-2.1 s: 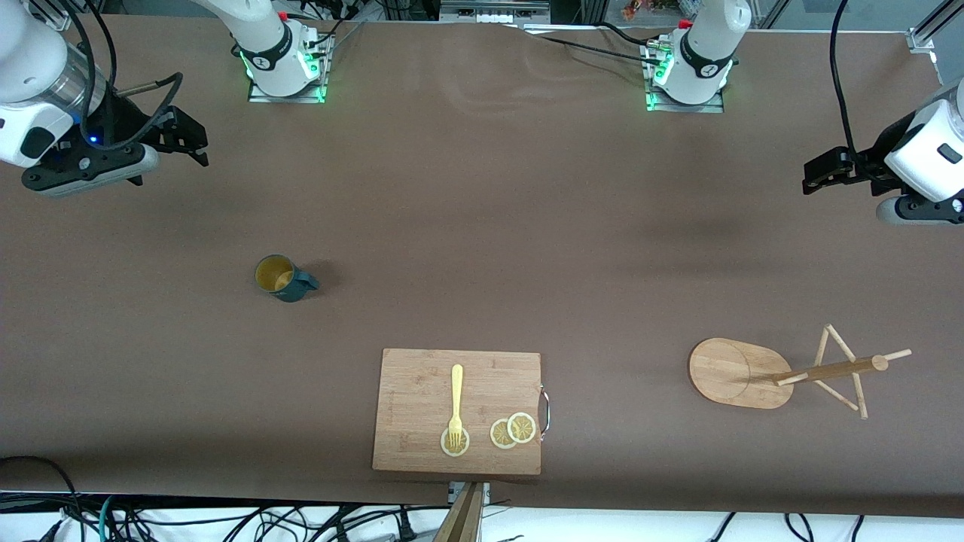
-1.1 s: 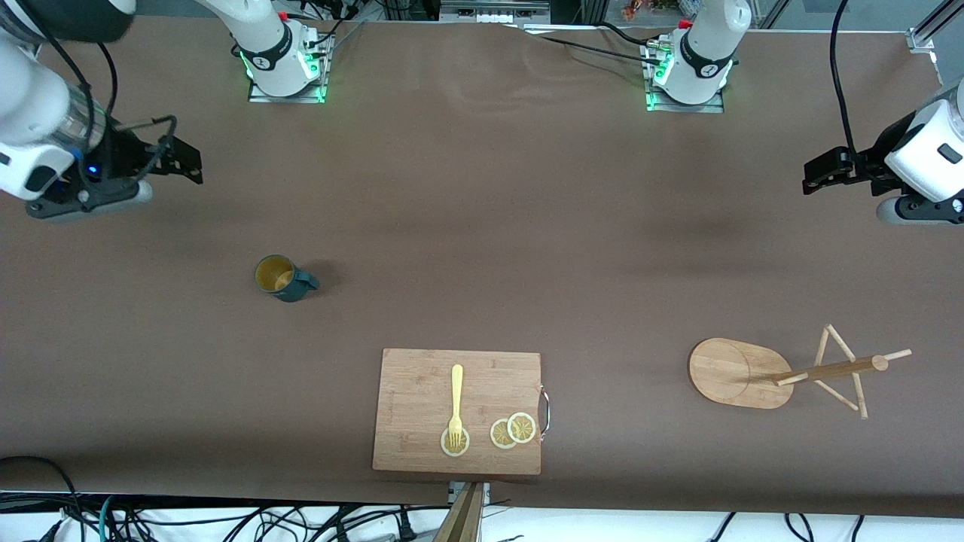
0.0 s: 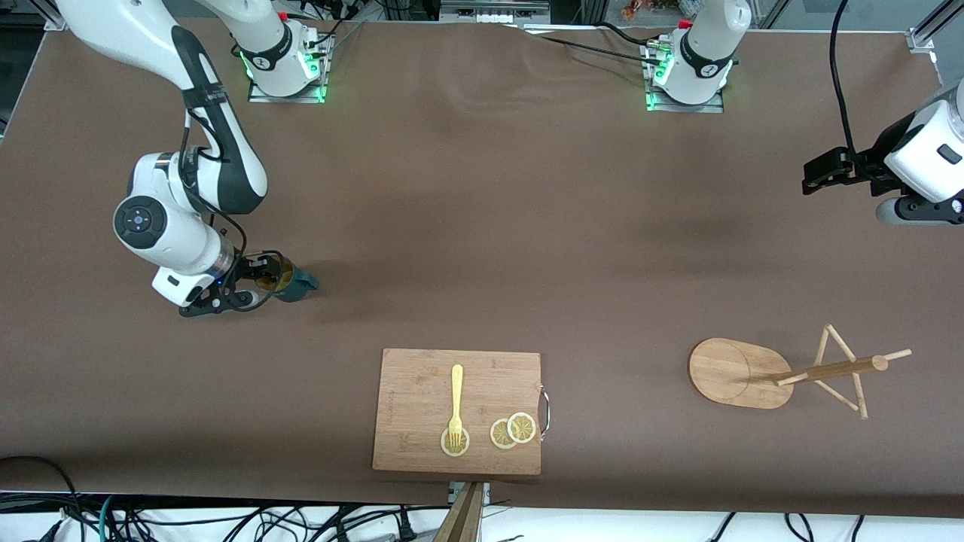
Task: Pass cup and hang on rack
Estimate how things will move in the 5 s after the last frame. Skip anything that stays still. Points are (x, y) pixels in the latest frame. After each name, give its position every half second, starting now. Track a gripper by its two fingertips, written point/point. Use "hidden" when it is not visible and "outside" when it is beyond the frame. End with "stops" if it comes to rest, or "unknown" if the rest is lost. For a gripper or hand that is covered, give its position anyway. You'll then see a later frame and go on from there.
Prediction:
teal mug with yellow interior: (280, 279) (280, 279) (359, 276) (460, 262) (539, 239) (561, 224) stops
robot's left gripper: (806, 188)/(868, 189) (806, 188)/(868, 189) (806, 188)/(868, 189) (806, 188)/(868, 189) (806, 188)/(868, 189) (806, 188)/(868, 189) (806, 188)/(868, 189) (803, 188)/(865, 189) (790, 187)/(852, 191) (772, 194)/(832, 201) (737, 174)/(793, 194)
robot's right gripper: (234, 285)/(272, 277) (259, 284)/(271, 282) (316, 287)/(318, 286) (443, 263)/(445, 262) (534, 236)/(536, 235) (541, 222)/(556, 215) (485, 231)/(521, 224) (321, 230)/(376, 228) (147, 166)/(203, 163) (139, 170)/(195, 168) (147, 186)/(204, 184)

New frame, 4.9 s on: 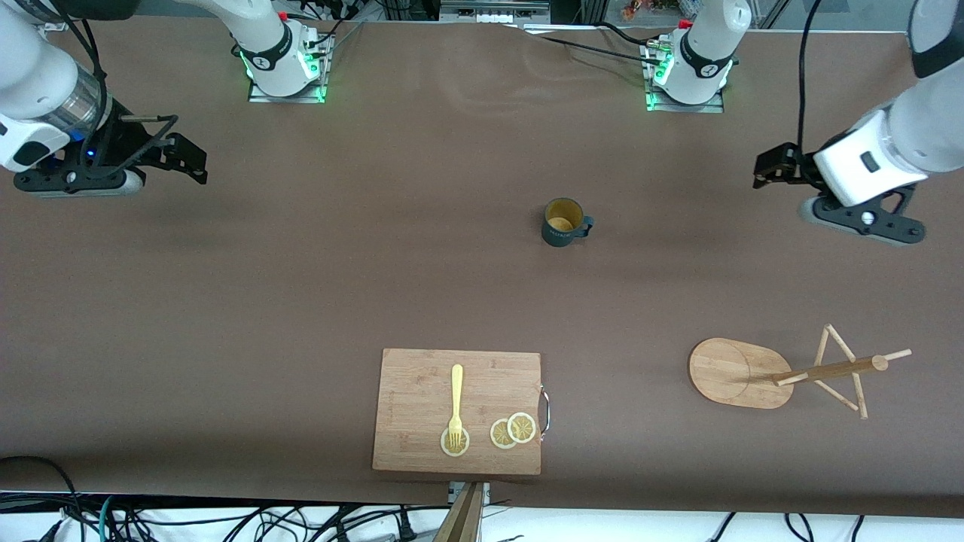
teal mug with yellow interior: (565, 223) (565, 223) (565, 223) (565, 223) (565, 223) (565, 223) (565, 223) (565, 223) (563, 222) (573, 226) (608, 233)
robot's left gripper: (759, 182)/(816, 199) (687, 148)/(728, 185) (654, 156)/(661, 205) (638, 182)/(632, 225) (608, 187)/(604, 226) (605, 204)/(604, 240) (598, 210)/(598, 245) (585, 210)/(585, 245) (576, 220)/(576, 234) (575, 224)/(576, 232) (612, 221)/(610, 229)

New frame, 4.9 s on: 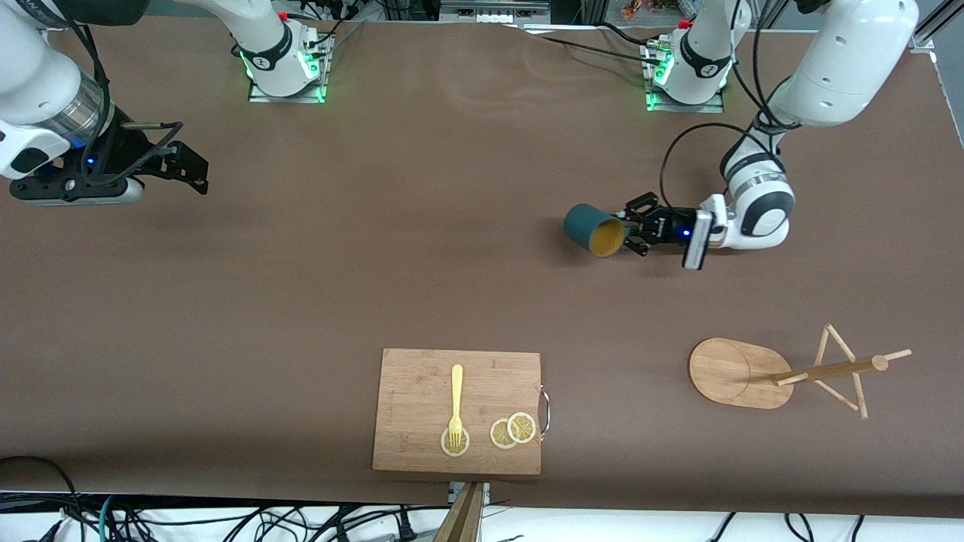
teal mug with yellow interior: (597, 230) (678, 252) (768, 273) (802, 297) (818, 320) (820, 334) stops
robot's left gripper: (603, 219)/(601, 228) (680, 234)/(676, 241) (774, 248)/(765, 254) (802, 270)/(791, 273) (824, 293)/(811, 295) (831, 307)/(818, 307) (846, 305)/(806, 306) (833, 270)/(785, 269) (815, 185)/(779, 188) (805, 146)/(800, 163) (785, 166)/(818, 190)

